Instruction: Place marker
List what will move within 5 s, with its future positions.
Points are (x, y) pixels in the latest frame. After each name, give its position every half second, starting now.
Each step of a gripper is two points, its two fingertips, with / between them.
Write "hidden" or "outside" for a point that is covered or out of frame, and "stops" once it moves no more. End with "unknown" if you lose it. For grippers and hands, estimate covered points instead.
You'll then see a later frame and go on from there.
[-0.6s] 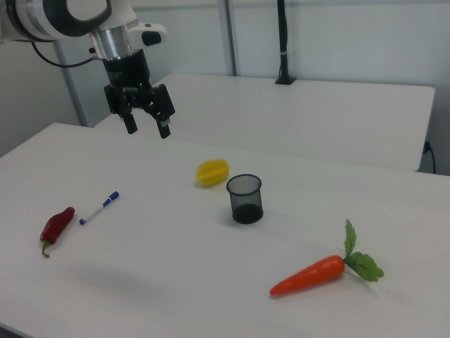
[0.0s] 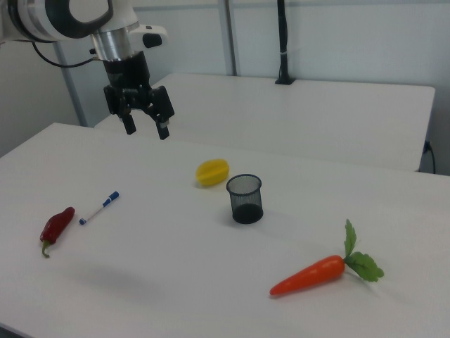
blue and white marker: (99, 208) (99, 208) (99, 208) (99, 208) (99, 208) (99, 208) (100, 208) (101, 209) (109, 203) (133, 181) (157, 160)
gripper: (165, 136)/(135, 133) (145, 136)/(117, 131) (131, 144)/(107, 138) (130, 152)/(109, 144) (126, 169)/(105, 161) (115, 185)/(94, 179) (116, 199)/(98, 193) (117, 205)/(108, 202) (115, 203)/(112, 202) (124, 183)/(120, 181) (162, 151)/(158, 150)

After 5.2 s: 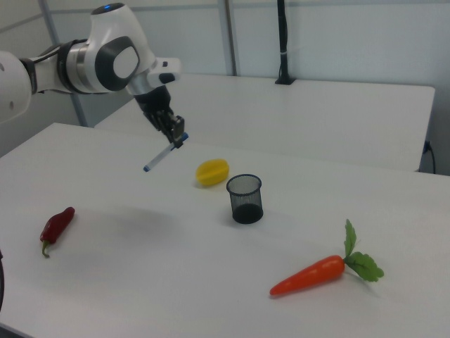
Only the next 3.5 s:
blue and white marker: (166, 152) (201, 154) (236, 156) (250, 165) (247, 182) (245, 192) stops
gripper: (181, 146)/(177, 144) (224, 129)/(219, 127) (254, 143)/(249, 141) (261, 154)/(257, 152) (262, 158)/(255, 155) (259, 152)/(235, 144) (204, 137)/(181, 134) (161, 138)/(132, 137)

